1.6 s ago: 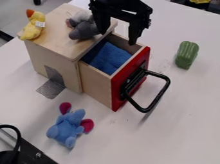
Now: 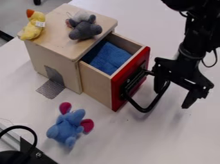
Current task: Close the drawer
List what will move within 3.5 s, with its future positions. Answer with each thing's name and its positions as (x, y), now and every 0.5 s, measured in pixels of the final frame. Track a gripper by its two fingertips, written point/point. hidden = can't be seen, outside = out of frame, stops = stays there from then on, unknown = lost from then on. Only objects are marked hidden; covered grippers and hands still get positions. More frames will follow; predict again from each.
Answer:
wooden drawer with red front: (119, 73) (123, 75) (122, 74) (113, 69) (104, 64) (97, 61) stops
black robot gripper: (157, 92)/(184, 108) (161, 102)/(179, 111) (160, 99)/(170, 105) (148, 90)/(155, 94) (131, 80)/(138, 84) (119, 72)/(127, 76) (122, 67)/(138, 73) (124, 63)/(149, 71)

